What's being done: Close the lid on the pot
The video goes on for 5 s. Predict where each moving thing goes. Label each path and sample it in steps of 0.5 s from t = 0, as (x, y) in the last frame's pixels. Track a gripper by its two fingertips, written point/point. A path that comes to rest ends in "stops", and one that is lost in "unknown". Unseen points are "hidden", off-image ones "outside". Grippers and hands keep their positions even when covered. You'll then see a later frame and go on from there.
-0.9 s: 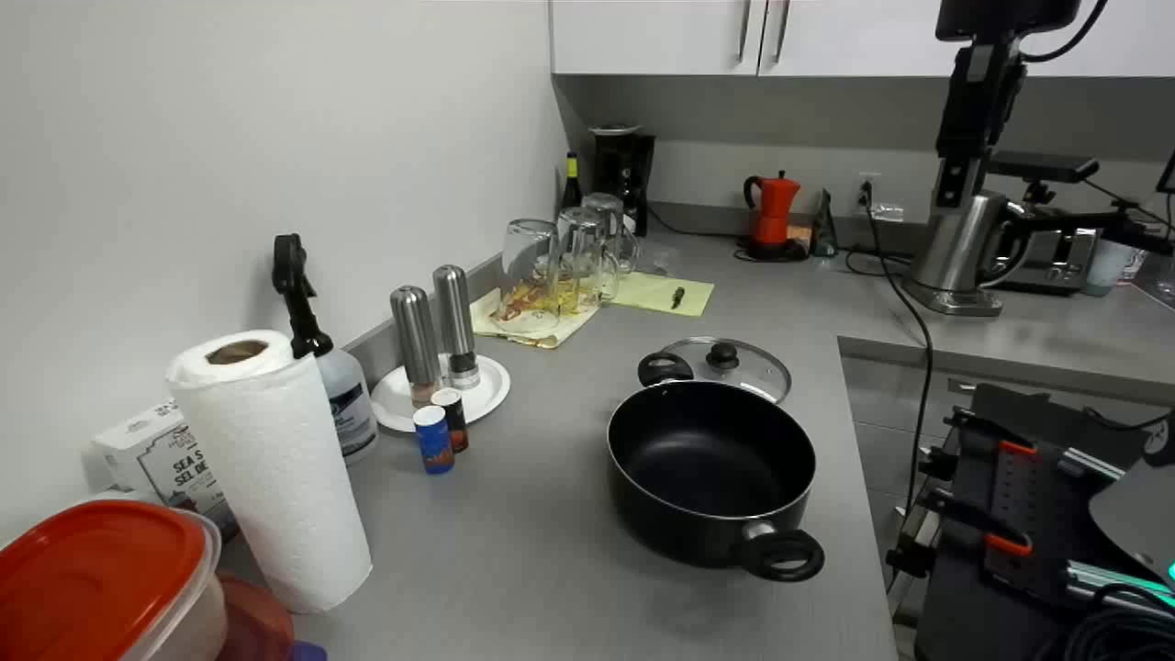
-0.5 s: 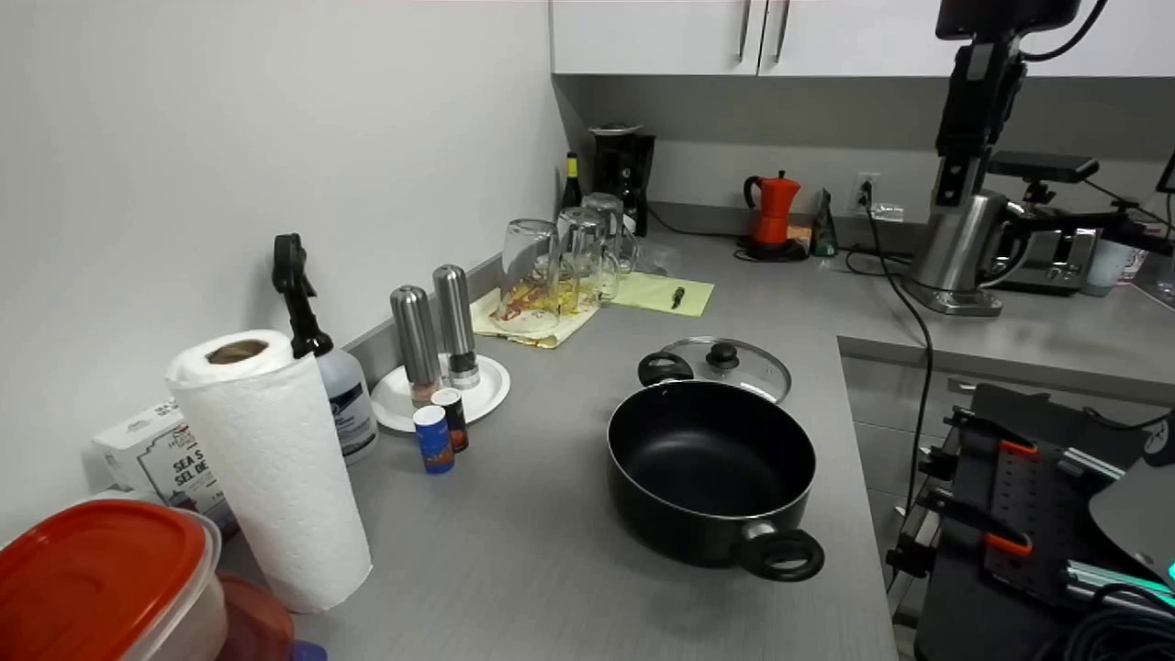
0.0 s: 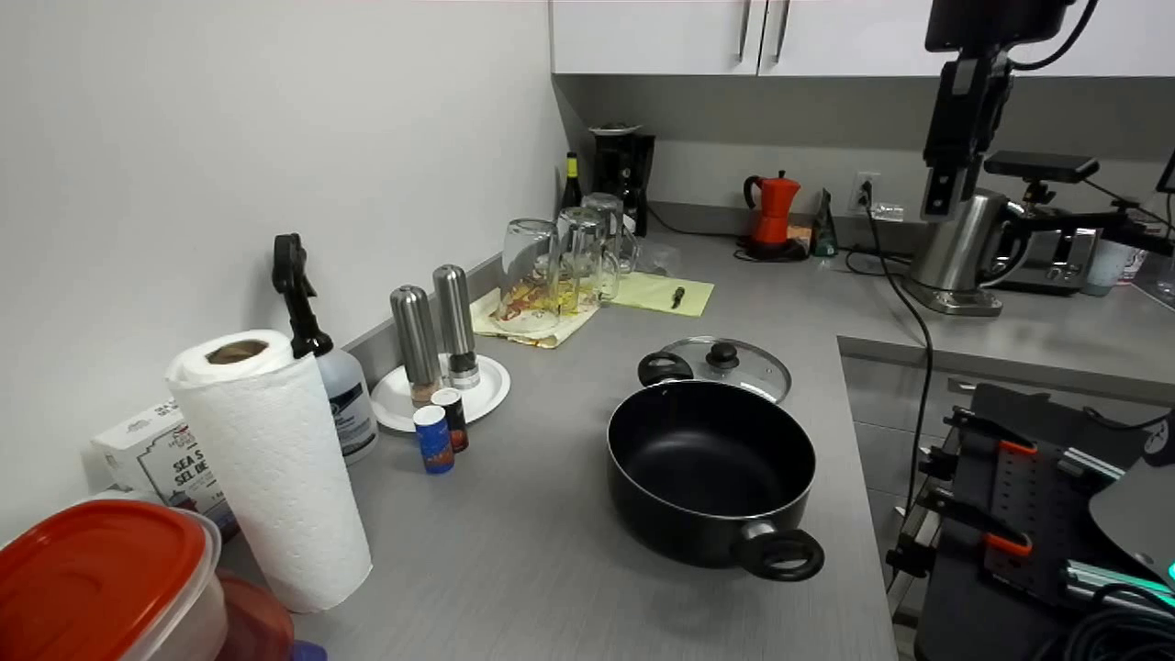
glass pot lid with black knob: (722, 371) (722, 371) (722, 371) (722, 371) (722, 371) (722, 371) (721, 371) (720, 371) (720, 371) (723, 328) (723, 286)
gripper: (950, 199)/(929, 220) (874, 235)/(836, 257) (820, 272)/(774, 284) (776, 305)/(731, 313) (751, 322)/(708, 328) (745, 333)/(702, 338) (745, 344)/(701, 348) (737, 350)/(707, 352) (733, 351)/(710, 352) (736, 309)/(713, 310) (739, 260)/(716, 265)

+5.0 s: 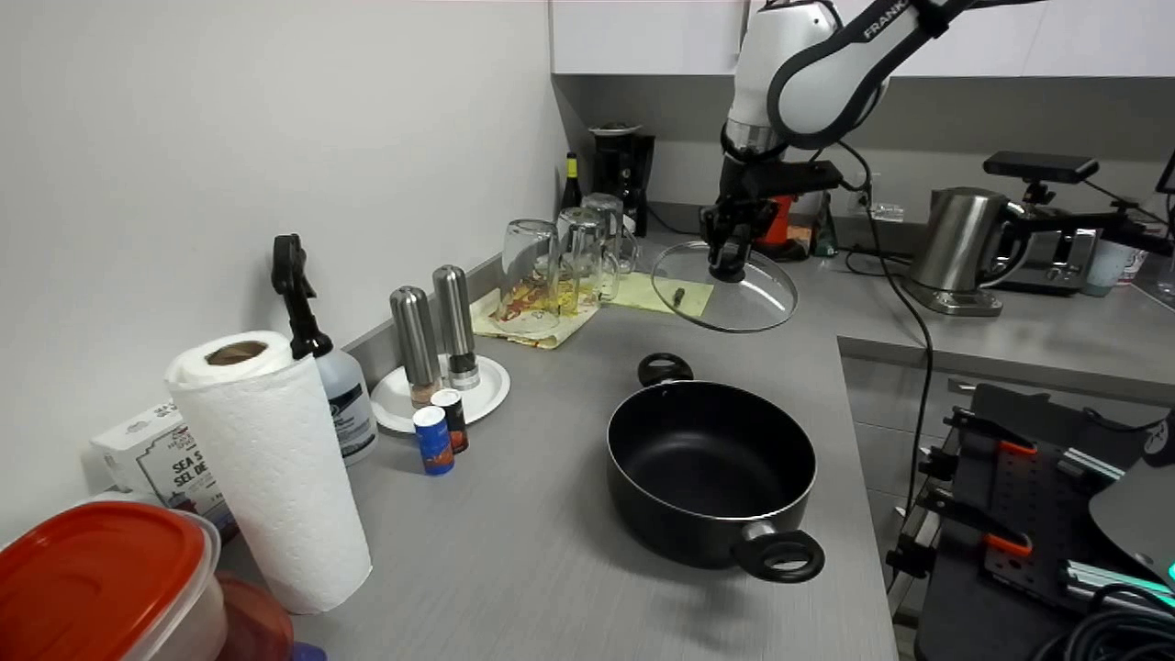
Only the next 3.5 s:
glass pot lid with black knob: (723, 286) (723, 309) (725, 362) (730, 403) (729, 430) (715, 433) stops
gripper: (739, 260)/(716, 265) (736, 272)/(714, 281) (734, 319)/(715, 334) (736, 357)/(719, 376) (732, 381)/(717, 403) (719, 383)/(704, 405) stops

